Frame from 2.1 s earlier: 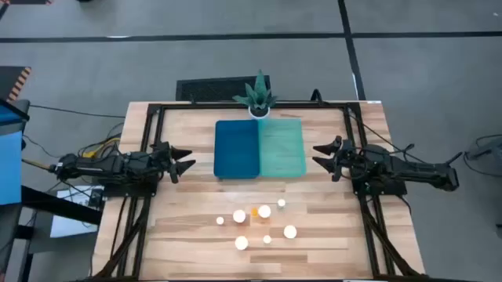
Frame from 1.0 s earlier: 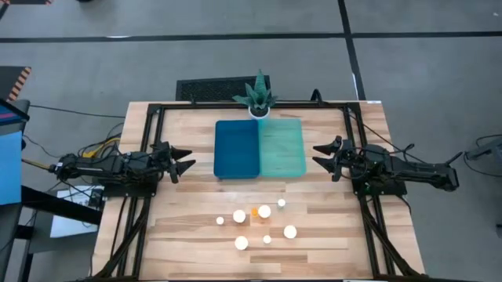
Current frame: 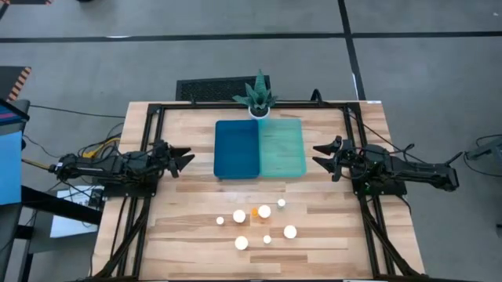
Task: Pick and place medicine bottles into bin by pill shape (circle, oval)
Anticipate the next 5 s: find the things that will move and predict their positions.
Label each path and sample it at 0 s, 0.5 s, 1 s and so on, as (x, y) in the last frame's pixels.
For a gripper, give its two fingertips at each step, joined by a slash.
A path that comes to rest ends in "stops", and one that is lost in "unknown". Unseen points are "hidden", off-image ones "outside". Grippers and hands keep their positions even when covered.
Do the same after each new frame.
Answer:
robot's left gripper: (191, 149)/(195, 155) (191, 150)/(194, 153) (193, 151)/(194, 151) (192, 141)/(186, 146) (205, 198)/(206, 209) (218, 212)/(218, 225) (225, 213)/(224, 226) (222, 214)/(221, 227) (222, 214)/(221, 225) (222, 216)/(221, 223) (220, 214)/(220, 220)

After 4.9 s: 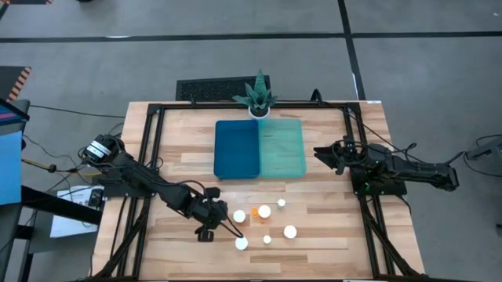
robot's left gripper: (222, 215)/(221, 221) (223, 186)/(224, 192) (226, 126)/(229, 130) (228, 125)/(232, 129) (230, 123)/(234, 128) (228, 129)/(231, 133) (227, 129)/(231, 133) (228, 127)/(234, 135) (234, 119)/(240, 131) (260, 146)/(262, 161) (248, 188)/(249, 203)

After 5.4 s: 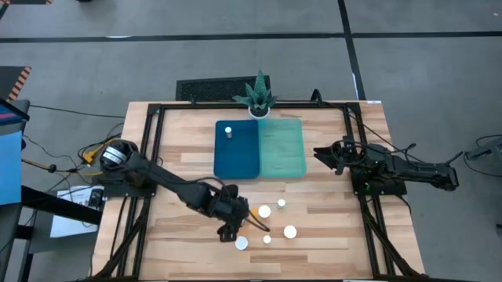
wide amber bottle with white cap: (239, 218) (239, 218) (239, 218) hidden hidden hidden hidden hidden (262, 117) (267, 124) (271, 132)
robot's left gripper: (242, 209)/(242, 225) (241, 206)/(242, 222) (241, 206)/(240, 224) (242, 209)/(241, 227) (243, 211)/(242, 222) (244, 210)/(244, 221) (249, 192)/(249, 203) (262, 146)/(265, 158) (261, 111)/(265, 121) (268, 120)/(271, 130) (271, 127)/(274, 136)

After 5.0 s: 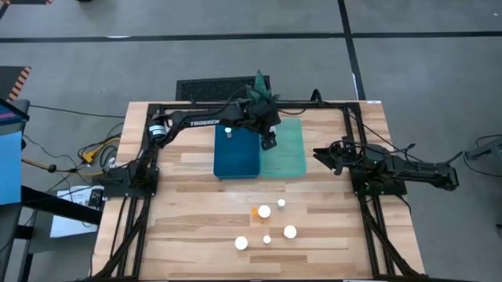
wide amber bottle with white cap: (271, 132) (271, 138) (270, 141) (270, 141) (270, 141) (270, 141) (270, 141) (269, 144) stops
robot's left gripper: (271, 127)/(274, 136) (269, 132)/(272, 141) (269, 134)/(271, 143) (269, 134)/(271, 144) (268, 135)/(270, 144) (268, 134)/(270, 145) (268, 132)/(271, 145) (276, 129)/(279, 145) (271, 136)/(273, 154) (261, 172)/(262, 192) (257, 198)/(260, 218)

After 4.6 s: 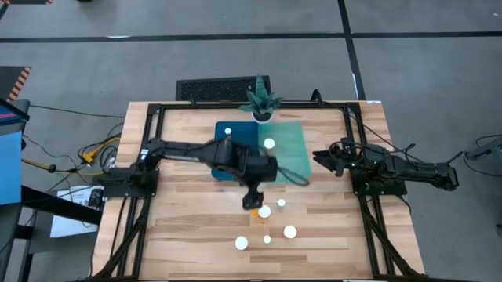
robot's left gripper: (259, 180)/(260, 199) (256, 202)/(258, 222) (253, 207)/(255, 225) (255, 201)/(257, 217) (255, 204)/(256, 215) stops

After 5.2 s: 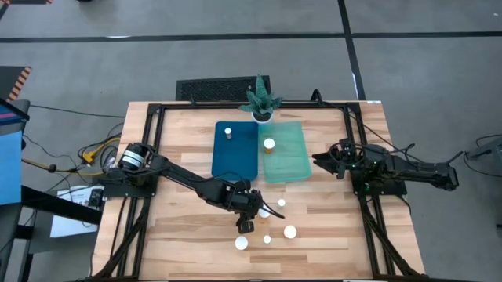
slim orange pill bottle: hidden hidden hidden (264, 150) (268, 110) (264, 96) (257, 94) (257, 96) (263, 98) (267, 99) (269, 99)
robot's left gripper: (256, 208)/(256, 213) (255, 208)/(256, 212) (253, 198)/(254, 203) (259, 140)/(262, 144) (260, 104)/(262, 108) (249, 90)/(249, 94) (245, 91)/(243, 95) (250, 96)/(248, 101) (258, 97)/(256, 101) stops
robot's right gripper: (313, 161)/(313, 156) (313, 161)/(313, 156) (314, 159)/(313, 154) (320, 150)/(318, 141) (314, 133)/(315, 120) (296, 115)/(296, 100) (276, 112)/(273, 94) (262, 111)/(256, 94) (275, 106)/(268, 88) (270, 113)/(263, 94) (270, 110)/(265, 94)

